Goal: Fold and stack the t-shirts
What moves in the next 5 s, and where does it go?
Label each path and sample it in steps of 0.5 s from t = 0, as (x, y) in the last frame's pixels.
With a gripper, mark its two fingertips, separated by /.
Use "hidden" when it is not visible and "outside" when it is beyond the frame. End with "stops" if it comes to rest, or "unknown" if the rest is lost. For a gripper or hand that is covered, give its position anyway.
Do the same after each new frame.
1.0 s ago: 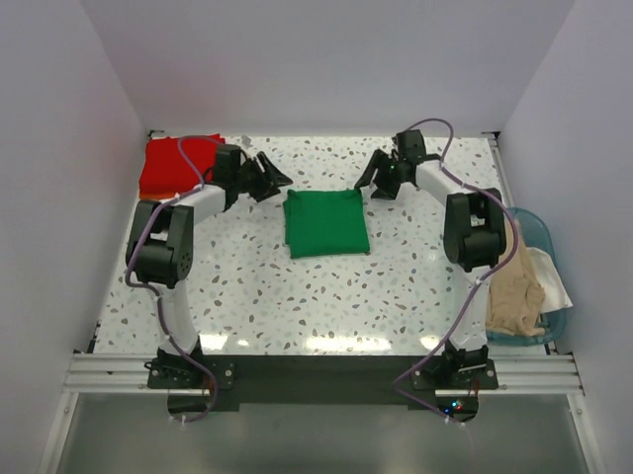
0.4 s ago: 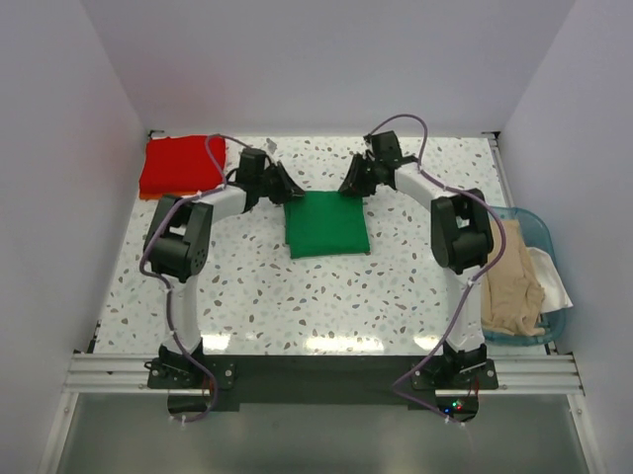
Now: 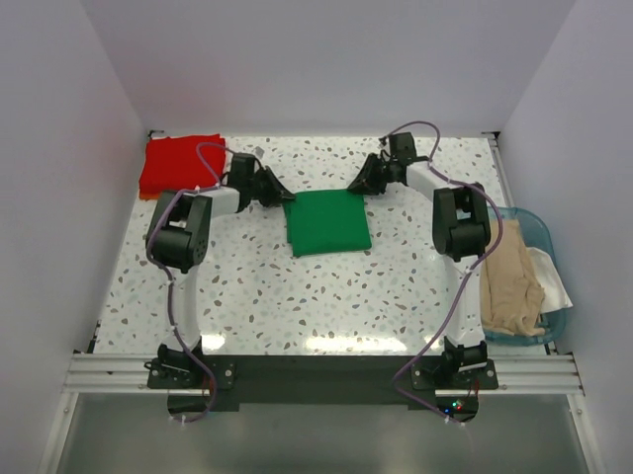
folded green t-shirt: (328, 221) (328, 221) (328, 221) (328, 221) (328, 221) (322, 218) (260, 182) (230, 165) (215, 151) (211, 144) (208, 139)
robot's left gripper: (293, 196)/(293, 196) (279, 191)/(289, 183) (277, 226)/(291, 216) (282, 229)/(297, 221) (293, 225)/(304, 220) (296, 216)/(297, 216) (235, 167)/(235, 167) (207, 141)/(208, 141) (191, 127)/(192, 127) (194, 124)/(194, 124) (192, 115)/(192, 115)
robot's right gripper: (349, 189)/(353, 191) (354, 183)/(361, 189) (353, 198)/(361, 204) (358, 212)/(363, 216) (361, 216)/(366, 219) (356, 221)/(361, 224) (345, 243)/(351, 245) (349, 246)/(355, 248) stops

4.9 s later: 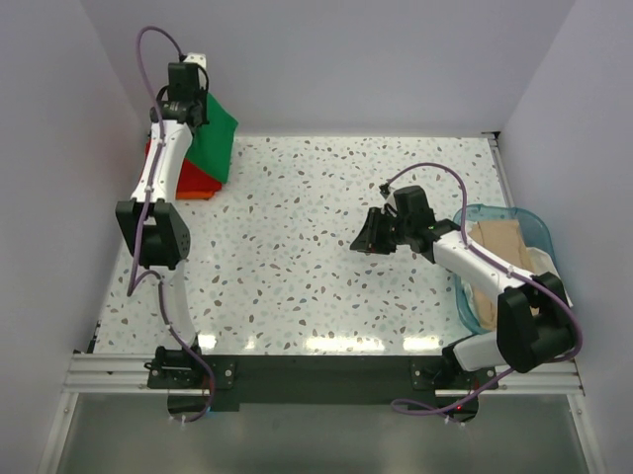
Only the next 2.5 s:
folded green t-shirt: (209, 138) (199, 142) (190, 147) (186, 158) stops
robot's left gripper: (192, 116)/(192, 116) (189, 113)/(190, 113) (153, 136)/(164, 135) (151, 146)/(181, 136) (207, 177)/(237, 167) (270, 230)/(302, 234)
robot's right gripper: (351, 247)/(357, 248) (351, 248)/(357, 249) (352, 253)/(357, 254) (353, 249)/(360, 251) (357, 243)/(366, 244) (370, 236)/(381, 236)

